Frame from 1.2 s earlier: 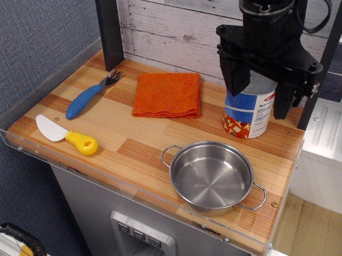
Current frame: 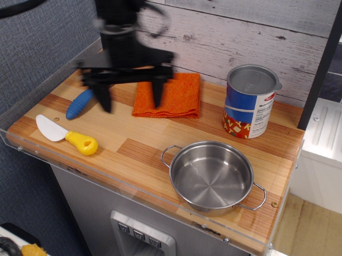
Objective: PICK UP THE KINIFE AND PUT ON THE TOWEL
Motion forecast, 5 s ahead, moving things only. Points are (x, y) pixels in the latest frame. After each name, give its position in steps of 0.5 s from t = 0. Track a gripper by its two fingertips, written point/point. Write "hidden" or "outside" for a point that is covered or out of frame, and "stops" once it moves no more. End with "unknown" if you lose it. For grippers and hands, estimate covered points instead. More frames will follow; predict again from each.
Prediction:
yellow-handled toy knife: (66, 135) (66, 135) (65, 135) (65, 135) (65, 135) (66, 136) (74, 124) (127, 93) (164, 75) (173, 82) (175, 89)
black robot gripper: (107, 112)/(157, 107) (97, 125)/(140, 115) (87, 139)/(123, 122) (76, 152)/(106, 130) (77, 156)/(100, 138) (80, 155)/(99, 139) (88, 143)/(107, 127) (137, 115)/(158, 101) (172, 97)/(193, 84) (180, 101)/(200, 90) (179, 108)/(203, 97)

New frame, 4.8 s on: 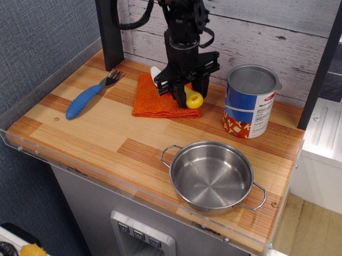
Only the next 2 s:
black robot gripper: (183, 107)/(203, 97) (174, 109)/(203, 97) (166, 95)/(199, 82) (135, 81)/(169, 75) (104, 67)/(139, 68)

